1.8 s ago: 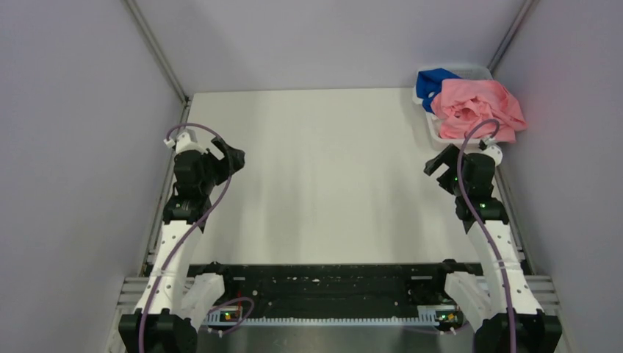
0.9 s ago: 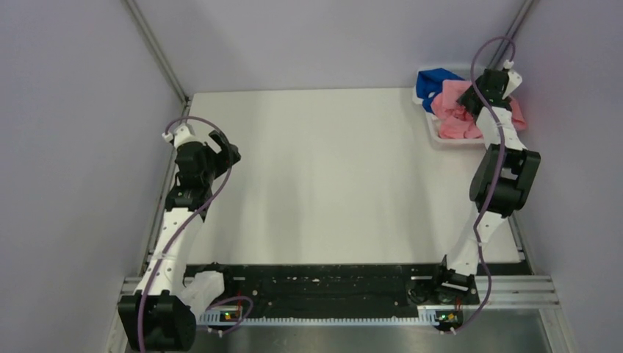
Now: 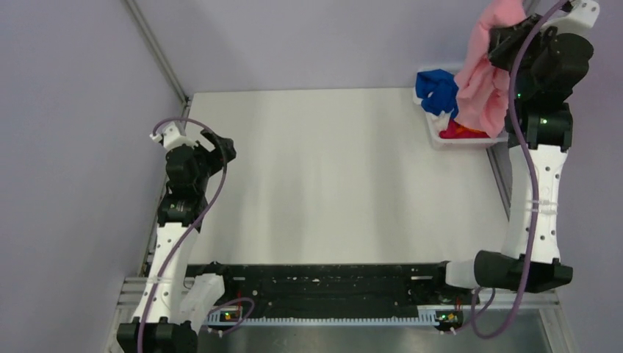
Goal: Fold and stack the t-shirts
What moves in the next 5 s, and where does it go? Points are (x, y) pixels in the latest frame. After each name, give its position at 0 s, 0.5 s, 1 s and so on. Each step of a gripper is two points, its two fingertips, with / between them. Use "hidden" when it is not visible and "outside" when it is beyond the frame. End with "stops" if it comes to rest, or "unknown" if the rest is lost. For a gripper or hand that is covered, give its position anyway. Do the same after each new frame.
pink t-shirt: (486, 70) (330, 112) (342, 176) (346, 190) (346, 190) (346, 190) (347, 191) (344, 183) (338, 165) (313, 169) (295, 182)
robot's left gripper: (207, 156)/(230, 140) (203, 169)/(225, 151) (224, 187)/(245, 169) (255, 206)/(276, 192) (266, 218)/(287, 207) (282, 210)/(296, 204) (293, 206)/(293, 206) (287, 176)/(287, 176) (232, 116)/(232, 116) (120, 125)/(120, 125) (187, 75)/(187, 75)
robot's right gripper: (492, 28)/(496, 30) (345, 79)/(347, 78) (384, 176)/(410, 186) (319, 212)/(342, 204) (320, 216)/(338, 212) (330, 213)/(335, 212) (337, 199)/(338, 199) (401, 155)/(402, 155) (454, 104)/(454, 104) (521, 96)/(521, 96) (432, 113)/(432, 113)

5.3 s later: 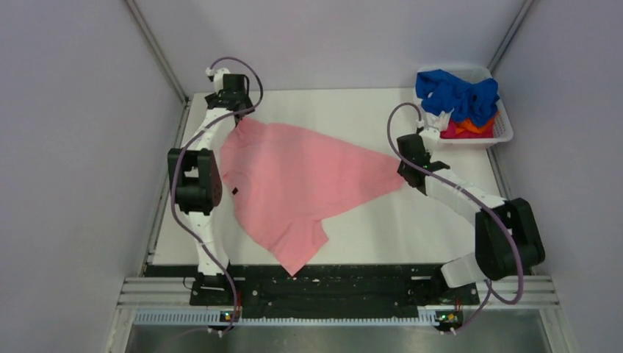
pink t-shirt: (295, 181) (300, 178) (301, 175) (304, 167) (304, 163) (304, 162) (304, 162) (304, 162) (304, 162) (303, 160) (308, 154)
robot's left gripper: (222, 117)/(242, 108) (243, 135)/(268, 123) (267, 194)/(290, 183) (270, 152)/(290, 139) (258, 162)/(282, 151) (246, 232)/(270, 221) (255, 228)/(268, 222) (263, 221)/(263, 221) (261, 214)/(261, 214) (259, 207)/(259, 207) (233, 147)/(233, 147)
robot's right gripper: (408, 166)/(412, 167) (402, 151)/(428, 162) (363, 165)/(388, 168) (350, 179)/(375, 182) (385, 155)/(410, 167) (400, 171)/(425, 185) (401, 174)/(426, 188) (409, 179)/(431, 193) (408, 189)/(421, 196) (406, 189)/(406, 189) (409, 151)/(409, 152)

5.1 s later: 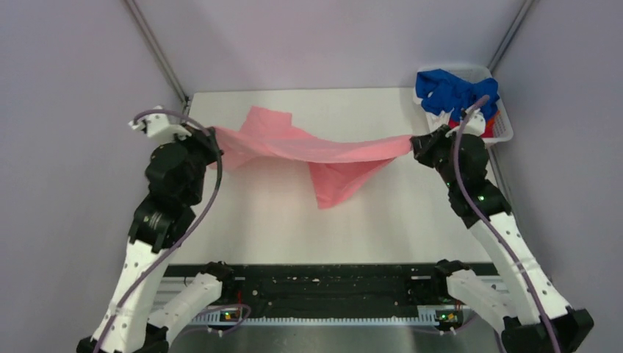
pink t-shirt: (310, 152) (264, 166) (282, 224) (322, 212) stops
robot's left gripper: (211, 128)/(211, 128) (82, 116)/(82, 116) (125, 82)/(125, 82) (240, 107)/(241, 107) (250, 123)/(273, 114) (276, 148)/(296, 137) (284, 136)/(303, 124) (285, 119)/(304, 107) (284, 146)/(302, 133) (297, 110)/(313, 97) (285, 129)/(305, 117)
robot's right gripper: (413, 138)/(414, 138) (465, 120)/(466, 120) (466, 126)/(466, 126) (418, 149)/(418, 149) (393, 138)/(417, 148) (372, 156)/(396, 164) (382, 141)/(406, 149) (382, 130)/(407, 135) (372, 154)/(397, 158) stops

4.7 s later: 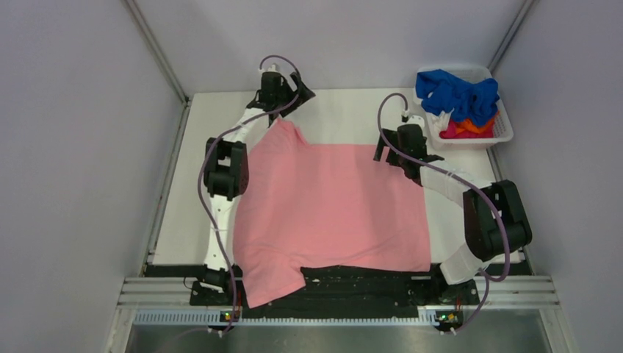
pink t-shirt: (322, 210) (322, 210) (322, 210) (322, 209) (322, 209) (322, 208) (317, 190) (315, 172) stops
robot's left gripper: (296, 107)/(313, 94) (291, 130)/(310, 119) (301, 130)/(320, 118) (307, 116)/(327, 106) (259, 152)/(285, 144) (257, 168)/(280, 159) (253, 148)/(274, 138) (251, 127)/(269, 114) (241, 123)/(262, 108) (246, 222)/(272, 210) (248, 257)/(267, 249)
robot's right gripper: (377, 152)/(403, 156) (376, 157)/(401, 162) (378, 157)/(403, 162) (381, 159)/(407, 164) (384, 168)/(410, 173) (380, 174)/(405, 179) (373, 160)/(398, 164) (370, 137)/(393, 142) (382, 132)/(408, 138) (394, 171)/(417, 185) (397, 176)/(420, 191)

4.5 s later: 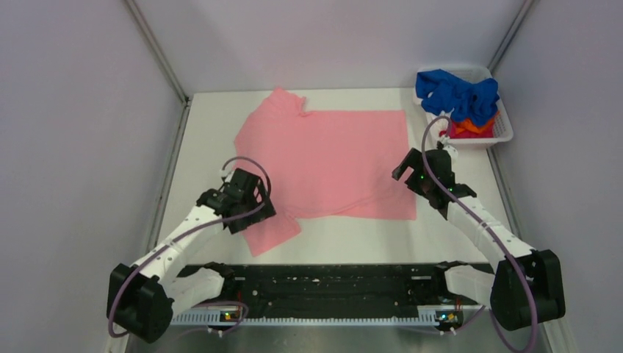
pink t-shirt: (314, 167) (314, 167) (314, 167) (315, 167) (315, 168) (319, 166) (323, 164) (324, 156) (324, 152) stops
robot's left gripper: (246, 226)/(272, 214) (249, 256)/(266, 249) (260, 246)/(260, 246) (262, 248)/(262, 248) (262, 251)/(262, 251) (267, 253)/(267, 253) (277, 197)/(277, 197) (267, 159)/(267, 159) (263, 142)/(263, 142) (266, 138)/(269, 136) (258, 153)/(278, 140)
robot's right gripper: (395, 172)/(418, 186) (397, 177)/(420, 192) (399, 180)/(422, 196) (405, 214)/(420, 224) (407, 214)/(408, 214) (411, 225)/(411, 225) (406, 201)/(406, 201) (406, 180)/(406, 181) (408, 172)/(408, 172) (407, 162)/(412, 165) (397, 149)/(421, 162)

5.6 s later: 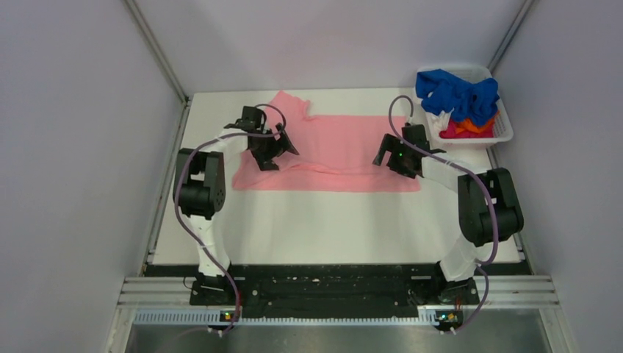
pink t-shirt: (324, 150) (324, 150) (324, 150) (324, 150) (324, 150) (324, 150) (321, 166) (318, 197) (317, 204) stops
robot's left gripper: (279, 168)/(297, 154) (291, 143)/(306, 127) (276, 138)/(295, 126) (277, 156)/(296, 144) (283, 124)/(301, 113) (268, 155)/(289, 144) (259, 193)/(280, 180) (252, 226)/(271, 210) (244, 187)/(265, 171) (255, 122)/(276, 113) (263, 135)/(281, 130)
robot's right gripper: (374, 163)/(397, 171) (376, 163)/(399, 171) (377, 163)/(401, 171) (379, 164)/(402, 172) (381, 164)/(405, 172) (368, 165)/(393, 170) (367, 189)/(392, 195) (370, 223)/(393, 233) (377, 189)/(403, 198) (389, 153)/(415, 164) (390, 157)/(415, 165)

